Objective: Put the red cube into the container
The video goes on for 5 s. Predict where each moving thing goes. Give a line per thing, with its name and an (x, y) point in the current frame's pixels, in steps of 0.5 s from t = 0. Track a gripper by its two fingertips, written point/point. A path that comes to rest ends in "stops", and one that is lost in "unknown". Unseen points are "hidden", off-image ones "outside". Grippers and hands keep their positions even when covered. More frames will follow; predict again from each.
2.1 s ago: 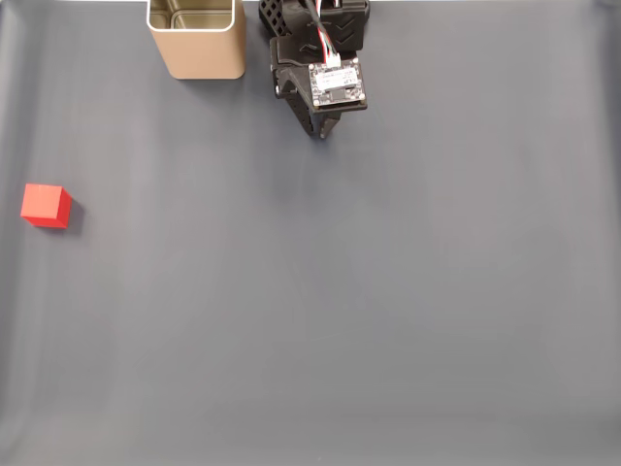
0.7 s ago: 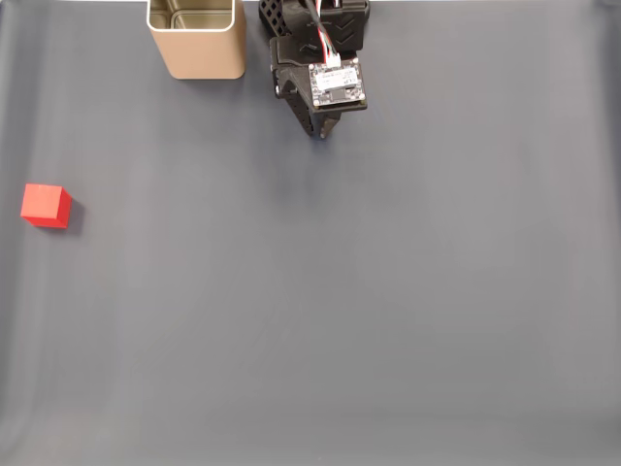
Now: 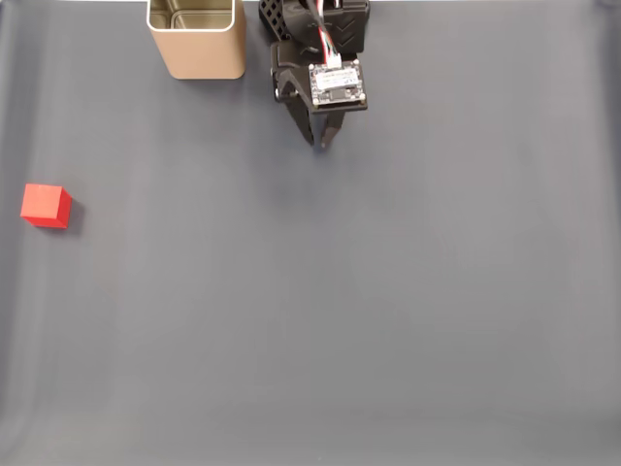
gripper: (314, 134)/(315, 134) (313, 160)/(314, 160) (246, 154)/(247, 154) (156, 173)/(156, 173) (65, 196)/(71, 199) (8, 196)/(79, 225) (14, 210)/(99, 238) (13, 201)/(95, 231) (14, 201)/(95, 235) (26, 210)/(86, 235) (27, 216)/(48, 226)

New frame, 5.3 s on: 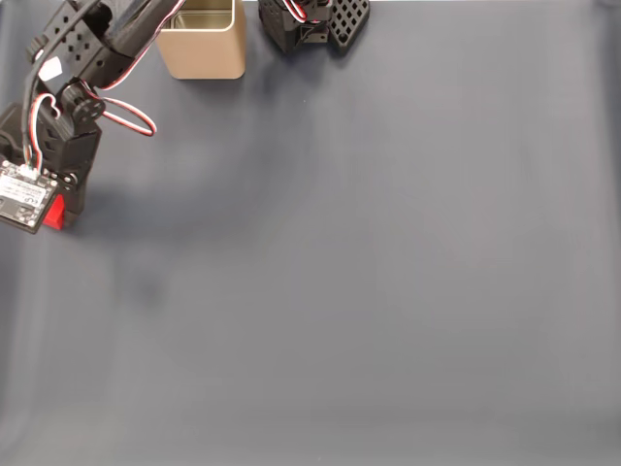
red cube: (44, 207) (90, 209) (104, 98) (130, 61) (157, 23) (173, 1) (177, 7) (184, 24) (189, 38) stops
gripper: (29, 216)/(50, 227) (72, 223)/(93, 236) (101, 115)/(118, 133) (145, 16)/(158, 36) outside/(185, 5) outside outside outside/(184, 12) outside/(181, 44) outside/(180, 46) (144, 10)/(147, 22)

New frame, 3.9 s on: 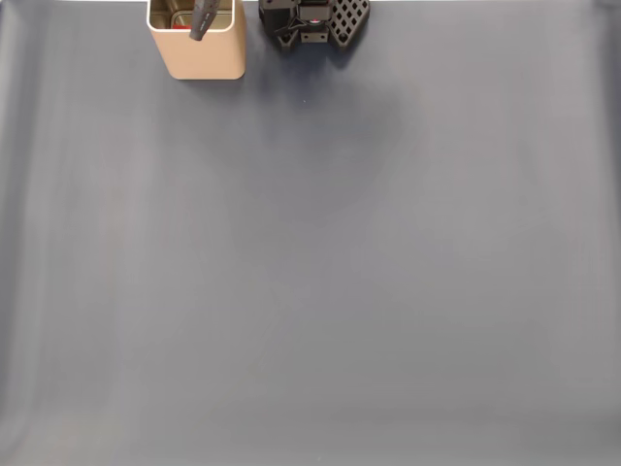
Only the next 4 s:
gripper: outside/(181, 42) outside/(180, 45) outside/(163, 36) (198, 111)/(198, 111) (288, 153)/(288, 153) (306, 140)/(306, 140) (308, 128)/(308, 128) stops

